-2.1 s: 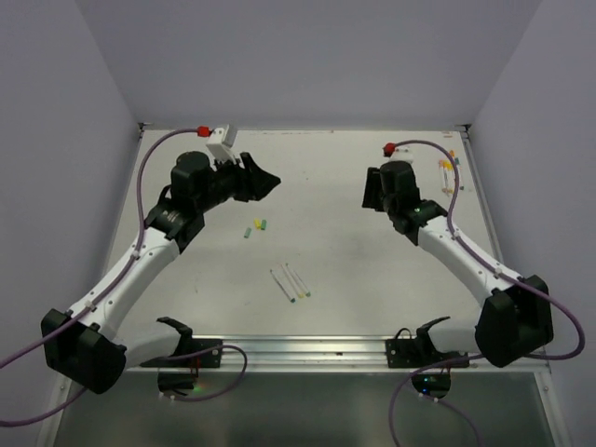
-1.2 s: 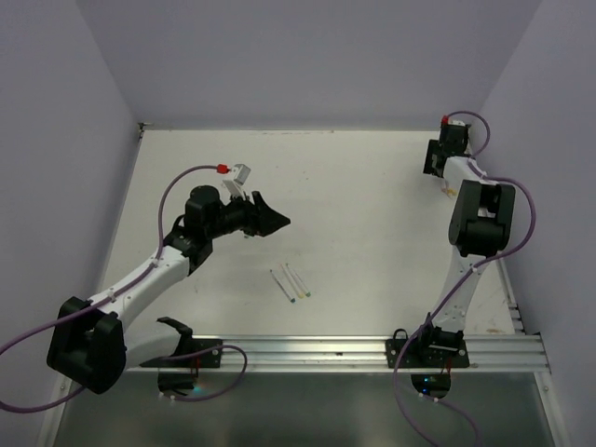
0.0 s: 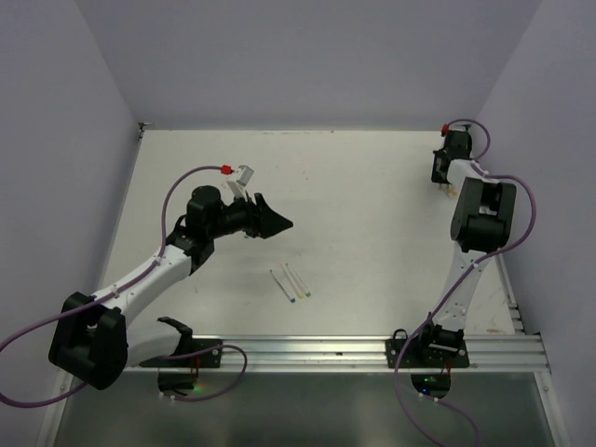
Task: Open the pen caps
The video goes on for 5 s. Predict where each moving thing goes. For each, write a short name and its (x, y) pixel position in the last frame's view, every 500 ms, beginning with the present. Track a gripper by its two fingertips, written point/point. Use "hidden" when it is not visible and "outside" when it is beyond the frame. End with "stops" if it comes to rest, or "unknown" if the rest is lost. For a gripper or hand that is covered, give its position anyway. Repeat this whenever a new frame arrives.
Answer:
white pen body with pink end: (441, 174) (413, 186) (354, 221) (316, 264) (314, 265) (313, 263) (312, 255) (305, 248) (301, 245) (302, 242) (305, 240)
pink pen cap: hidden hidden (357, 209) (335, 264) (332, 265) hidden hidden hidden hidden hidden hidden
robot's left gripper: (280, 220)/(292, 223) (275, 225)/(287, 228) (274, 231)/(285, 232) (276, 245)/(287, 242) (275, 247)/(286, 244) (274, 246)/(286, 244) (274, 247)/(285, 245) (273, 250)/(285, 247) (270, 250)/(283, 249) (270, 251)/(282, 248) (262, 250)/(276, 245)
robot's right gripper: (441, 180)/(441, 180) (420, 181)/(421, 181) (356, 225)/(357, 225) (331, 246)/(332, 246) (316, 254)/(324, 253) (318, 266)/(325, 266) (319, 252)/(328, 252) (310, 238)/(320, 237) (296, 249)/(303, 249) (305, 243)/(306, 243) (302, 236)/(303, 236)

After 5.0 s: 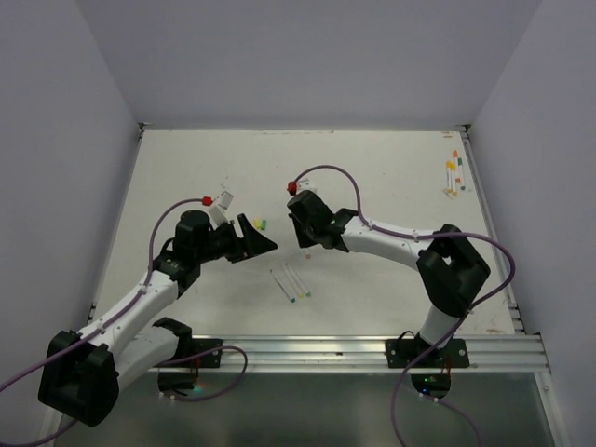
white pen body with pink end: (305, 240) (305, 240) (305, 240) (302, 238) (292, 233) (297, 241) (301, 253) (288, 259) (285, 260) stops
pink pen cap: hidden hidden (302, 224) hidden hidden hidden (292, 238) (277, 244) stops
robot's left gripper: (262, 250)/(276, 245) (254, 254)/(268, 249) (248, 257)/(263, 251) (248, 252)/(263, 246) (248, 251)/(265, 246) (254, 257)/(271, 252) (262, 249)/(277, 244) (265, 244)/(279, 238) (270, 241)/(280, 237) (271, 243)/(277, 240) (276, 240)/(277, 240)
robot's right gripper: (302, 236)/(303, 236) (307, 245)/(313, 243) (308, 243)/(318, 240) (301, 240)/(306, 239) (290, 235)/(293, 234) (294, 242)/(297, 241) (299, 251)/(301, 250) (285, 258)/(288, 256) (282, 260)/(285, 259) stops

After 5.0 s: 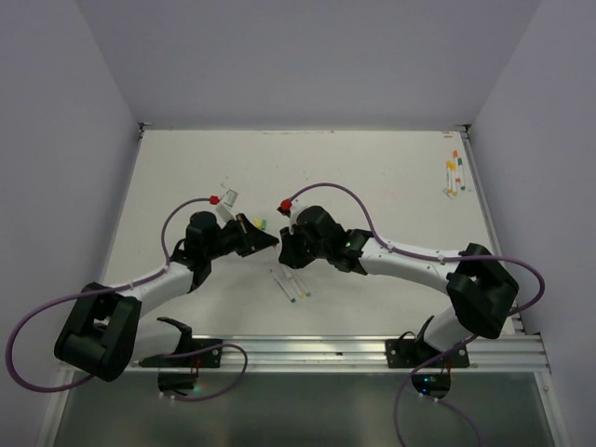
white pen body with pink end: (282, 261) (281, 262) (281, 262) (292, 269) (315, 283) (316, 277) (313, 277) stops
pink pen cap: (276, 245) (276, 246) (276, 245) (273, 241) (255, 213) (266, 221) hidden hidden hidden (272, 226) (272, 226)
robot's left gripper: (277, 240)/(277, 240) (276, 242)/(276, 242) (276, 241)/(276, 241) (275, 239)/(276, 239) (252, 207)/(253, 207) (267, 215)/(267, 215) (270, 219)/(271, 219) (272, 219)/(273, 219) (269, 224)/(272, 225) (264, 218)/(274, 218) (275, 207)/(286, 206)
robot's right gripper: (280, 259)/(283, 257) (277, 261)/(283, 256) (276, 260)/(278, 259) (282, 262)/(284, 261) (314, 280)/(315, 279) (312, 276)/(314, 275) (303, 275)/(309, 271) (313, 260)/(325, 255) (347, 250)/(373, 248) (372, 220)/(400, 225) (413, 193)/(438, 203)

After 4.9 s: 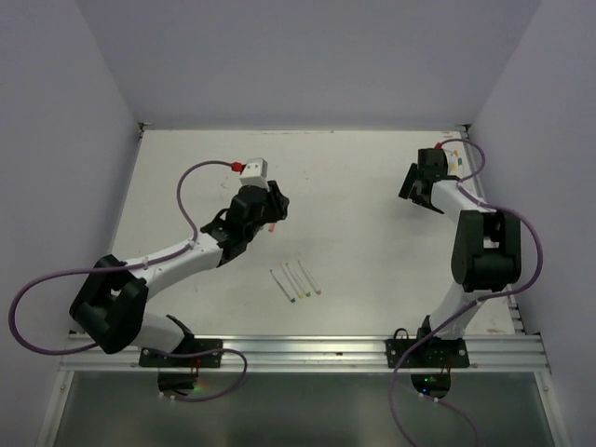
white pen body with light orange end: (448, 178) hidden (448, 178) (448, 178) (448, 178) (446, 177) (440, 176) (404, 181) (351, 211) (315, 241) (310, 246)
light orange pen cap: (448, 164) hidden hidden hidden hidden hidden hidden (374, 168) (346, 191) (306, 221) hidden
robot's left gripper: (276, 200)/(287, 199) (283, 218)/(294, 217) (279, 216)/(291, 215) (279, 216)/(292, 215) (279, 214)/(292, 213) (276, 213)/(290, 213) (275, 213)/(290, 212) (289, 208)/(304, 209) (283, 214)/(298, 213) (302, 229)/(312, 226) (303, 228)/(312, 226)
robot's right gripper: (409, 197)/(435, 207) (424, 170)/(449, 178) (436, 175)/(460, 183) (433, 174)/(457, 181) (431, 175)/(453, 181) (431, 176)/(448, 181) (437, 180)/(439, 180) (411, 189)/(412, 189) (352, 220)/(353, 220) (316, 249)/(317, 249) (313, 252)/(314, 252)

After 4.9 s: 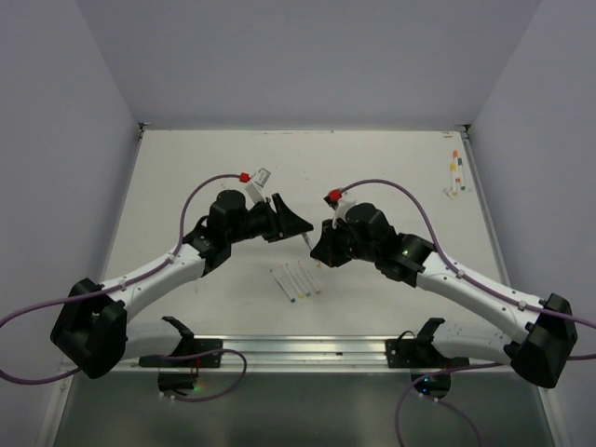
white pen body with light orange end: (310, 246) (312, 246) (313, 249) (312, 251) (309, 253) (319, 273) (320, 266) (314, 270) (310, 272) stops
light orange pen cap: hidden (305, 228) (305, 230) (305, 232) (295, 222) (269, 192) (277, 216) (277, 225) hidden hidden hidden
robot's left gripper: (303, 228)/(312, 226) (306, 224)/(311, 223) (308, 224)/(309, 224) (309, 226)/(309, 226) (300, 220)/(300, 220) (267, 185)/(268, 185) (278, 209)/(278, 209) (279, 221)/(280, 220) (283, 220)/(284, 220) (284, 218)/(284, 218) (279, 221)/(282, 221)
robot's right gripper: (313, 253)/(314, 252) (316, 254)/(316, 253) (315, 256)/(316, 255) (305, 257)/(317, 252) (302, 255)/(305, 254) (320, 274)/(323, 272) (318, 270)/(322, 268) (310, 273)/(314, 271) (304, 276)/(313, 272) (314, 266)/(328, 261) (350, 211)/(381, 214)

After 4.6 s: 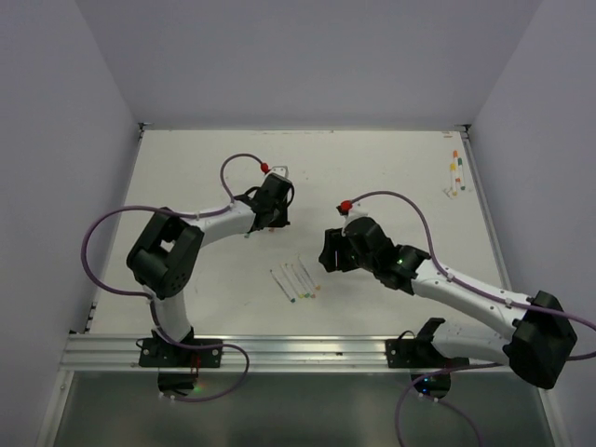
robot's left gripper: (282, 220)/(282, 220) (277, 221)/(283, 221) (273, 212)/(293, 213) (285, 207)/(305, 208) (291, 213)/(311, 214) stops
robot's right gripper: (320, 258)/(337, 254) (368, 194)/(401, 200) (416, 182)/(443, 193) (431, 177)/(456, 186) (444, 181)/(467, 189) (444, 180)/(465, 187) (445, 183)/(464, 189) (446, 185)/(460, 188) (447, 185)/(452, 185) (445, 184)/(447, 184) (422, 194)/(425, 194)

